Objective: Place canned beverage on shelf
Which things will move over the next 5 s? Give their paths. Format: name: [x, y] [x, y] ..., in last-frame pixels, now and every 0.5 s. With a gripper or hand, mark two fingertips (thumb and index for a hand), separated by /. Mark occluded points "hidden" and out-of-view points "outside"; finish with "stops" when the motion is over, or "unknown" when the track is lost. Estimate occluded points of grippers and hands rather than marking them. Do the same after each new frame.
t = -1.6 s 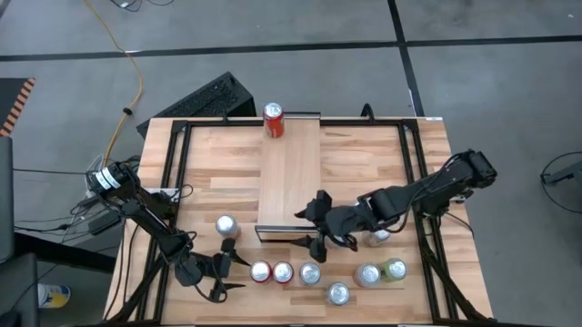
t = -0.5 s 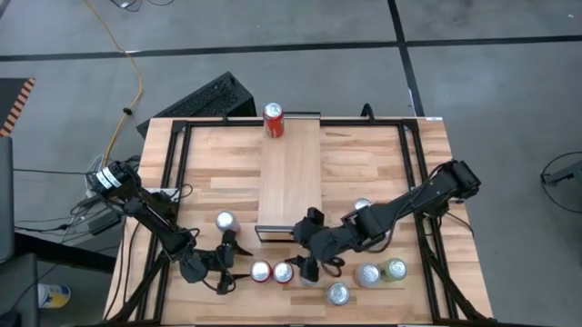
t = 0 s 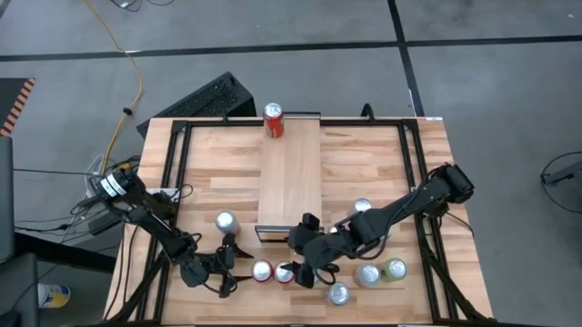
robot's right gripper: [281, 267]/[285, 243] [279, 278]/[282, 254] [268, 282]/[268, 257] [263, 278]/[264, 254] [254, 277]/[256, 253] [264, 281]/[266, 257] [265, 274]/[267, 254] [263, 273]/[265, 253] [267, 276]/[269, 256] [269, 283]/[269, 262] [260, 282]/[261, 260]

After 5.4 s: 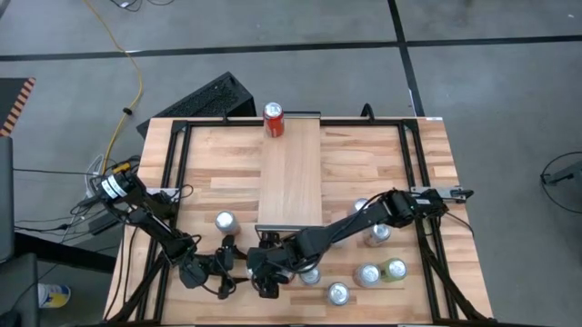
red soda can: [256, 270] [251, 270] [247, 270] [245, 269] [250, 273] [246, 278] [256, 272] [258, 261] [258, 240] [274, 192] [297, 150]
robot's left gripper: [254, 259]/[253, 278] [257, 260]/[255, 279] [256, 261]/[255, 278] [251, 261]/[251, 278] [243, 252]/[245, 268] [243, 258]/[243, 275] [236, 256]/[236, 273] [235, 254]/[235, 271] [235, 254]/[235, 271] [236, 252]/[237, 267] [243, 235]/[247, 245]
robot's right gripper: [253, 281]/[254, 260] [245, 279]/[247, 259] [242, 279]/[244, 259] [246, 283]/[247, 263] [255, 287]/[256, 268] [252, 286]/[253, 267] [255, 281]/[257, 261] [256, 274]/[257, 256] [255, 255]/[257, 236] [276, 192]/[279, 173] [295, 157]/[292, 139]

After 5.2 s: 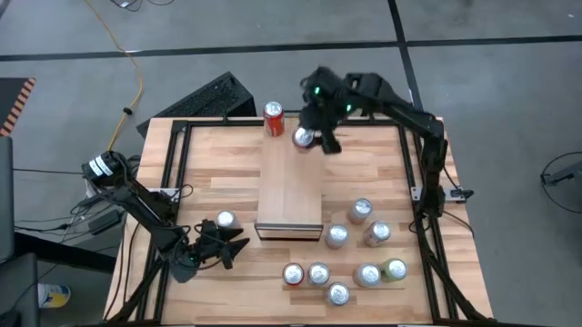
red soda can: [305, 139] [309, 120] [308, 131] [303, 130] [301, 128] stops
silver can: [228, 223] [232, 217] [231, 214] stops
robot's left gripper: [245, 229]/[250, 239] [249, 221]/[254, 229] [246, 220]/[252, 227] [238, 210]/[244, 218] [238, 210]/[244, 218] [238, 210]/[244, 218] [238, 210]/[244, 218] [238, 210]/[244, 218] [239, 214]/[245, 223] [239, 215]/[245, 224] [237, 220]/[239, 230]
robot's right gripper: [305, 145]/[299, 129] [311, 120]/[306, 106] [310, 134]/[305, 120] [305, 132]/[300, 118] [303, 131]/[299, 116] [302, 131]/[298, 114] [301, 126]/[298, 108] [298, 118]/[306, 100] [297, 114]/[309, 99] [300, 109]/[315, 97] [299, 110]/[314, 98]

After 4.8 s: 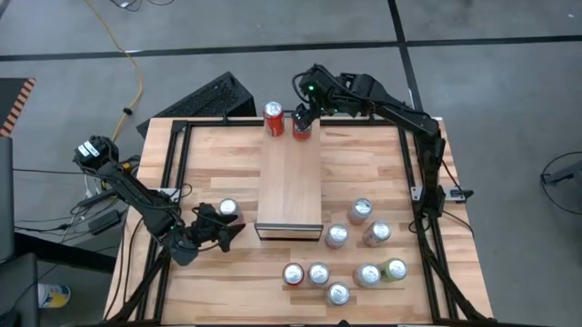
robot's left gripper: [240, 217]/[246, 226] [217, 203]/[211, 214] [209, 196]/[201, 207] [210, 197]/[203, 208] [210, 197]/[204, 208] [211, 197]/[204, 209] [215, 202]/[209, 213] stops
robot's right gripper: [299, 111]/[314, 98] [298, 113]/[313, 100] [297, 111]/[313, 100] [293, 121]/[308, 110] [295, 121]/[309, 112] [296, 128]/[304, 117] [297, 130]/[299, 118] [301, 129]/[300, 114] [304, 130]/[301, 111] [301, 129]/[301, 108] [297, 126]/[304, 108]

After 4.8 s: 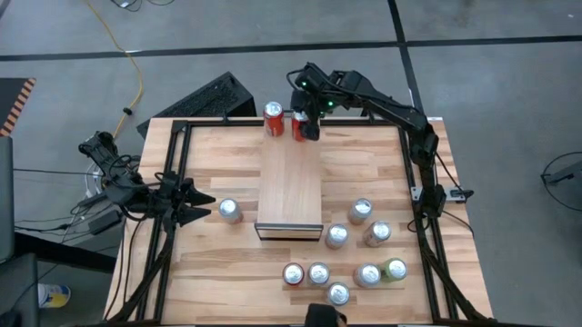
human hand: [336, 325]/[340, 317] outside outside [329, 325]/[330, 316] [325, 325]/[326, 314] outside outside outside outside outside outside

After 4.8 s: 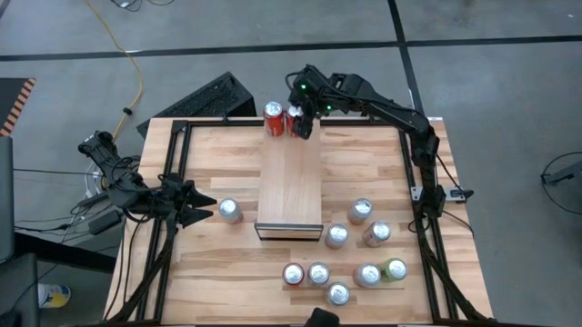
robot's right gripper: [293, 123]/[301, 107] [294, 120]/[302, 104] [294, 123]/[299, 106] [295, 122]/[299, 106] [289, 121]/[293, 102] [274, 129]/[275, 122] [272, 121]/[272, 121] [267, 119]/[267, 119] [270, 127]/[270, 127] [273, 122]/[273, 122] [277, 133]/[277, 133]

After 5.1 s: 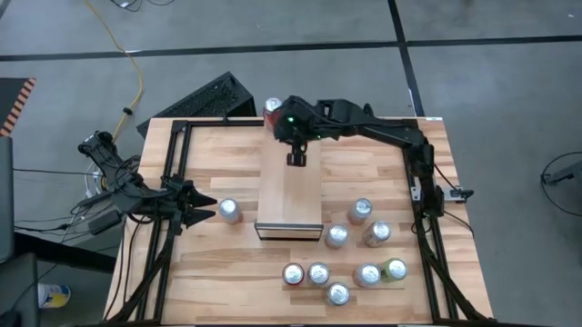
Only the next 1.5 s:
robot's right gripper: [285, 136]/[285, 136] [297, 126]/[297, 126] [299, 122]/[299, 122] [322, 171]/[322, 171]

